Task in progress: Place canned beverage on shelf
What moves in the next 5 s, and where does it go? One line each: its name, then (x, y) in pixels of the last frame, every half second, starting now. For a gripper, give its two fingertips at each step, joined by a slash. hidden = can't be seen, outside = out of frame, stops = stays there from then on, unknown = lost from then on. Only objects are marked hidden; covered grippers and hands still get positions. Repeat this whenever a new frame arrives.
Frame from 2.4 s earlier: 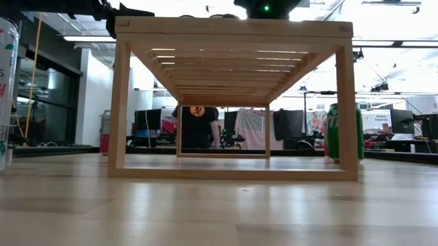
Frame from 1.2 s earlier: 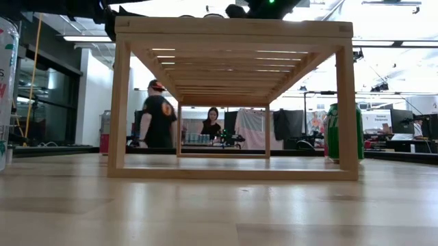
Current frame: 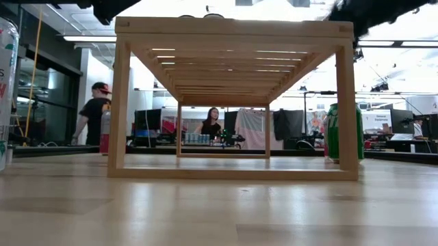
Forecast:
robot's left gripper: outside (146, 10)/outside (146, 12)/outside (146, 12)/outside (146, 12)/outside (146, 12)/outside outside outside (32, 24)/outside (27, 36)/outside (20, 36)/outside
robot's right gripper: (303, 40)/(303, 40) outside outside stops

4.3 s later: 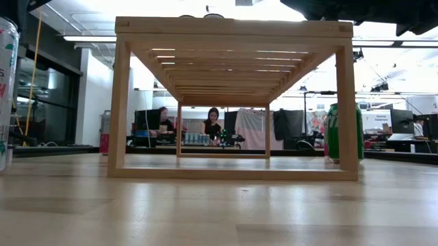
white slim can with pink and teal print: (0, 94) (0, 94) (0, 94) (0, 94) (0, 94) (0, 94) (0, 98) (88, 0) (141, 0) (170, 0) (180, 3)
robot's left gripper: (25, 32)/outside (21, 38)/outside (30, 29)/outside (28, 32)/outside (19, 45)/outside (34, 61)/outside (19, 58)/outside outside outside outside outside

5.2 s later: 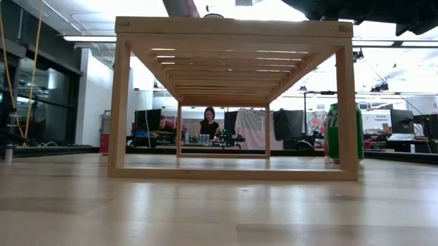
white slim can with pink and teal print: (182, 5) (179, 11) (176, 16) (173, 18) (175, 20) (180, 22) (181, 23) (182, 24) (186, 27) stops
robot's left gripper: outside (162, 12)/(165, 2) (171, 25)/(174, 17) (170, 21)/(175, 11) (173, 19)/(177, 8) (179, 18)/(185, 9) (180, 19)/(185, 10) (181, 23)/(187, 14) (185, 26)/(192, 19) (185, 27)/(191, 19) (183, 20)/(190, 10)

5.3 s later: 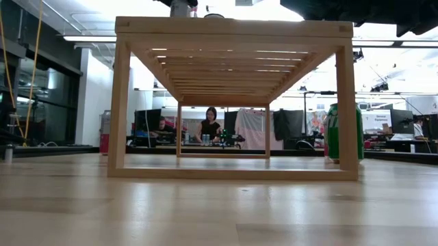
robot's left gripper: (187, 18)/(195, 8) (188, 17)/(195, 8) (189, 8)/outside outside outside (135, 18)/(133, 3) (133, 36)/(138, 28) (148, 48)/(148, 48) (161, 64)/(161, 64) (167, 69)/(167, 69) (172, 73)/(172, 73)

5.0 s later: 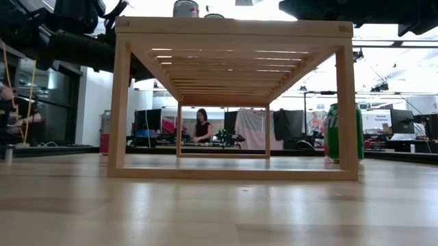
robot's left gripper: (172, 73)/(172, 73) (163, 63)/(163, 63) (148, 45)/(148, 45) (147, 46)/(147, 46) (147, 46)/(147, 46) (147, 46)/(147, 46) (147, 46)/(147, 46) (147, 47)/(147, 47) (147, 47)/(147, 47) (147, 47)/(147, 47) (141, 6)/outside

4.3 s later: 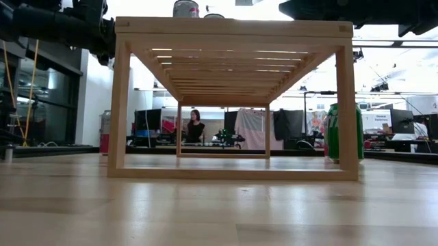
robot's left gripper: (147, 47)/(147, 47) (146, 20)/(145, 19) (141, 6)/outside outside outside outside outside (5, 34)/outside (3, 39)/outside outside outside

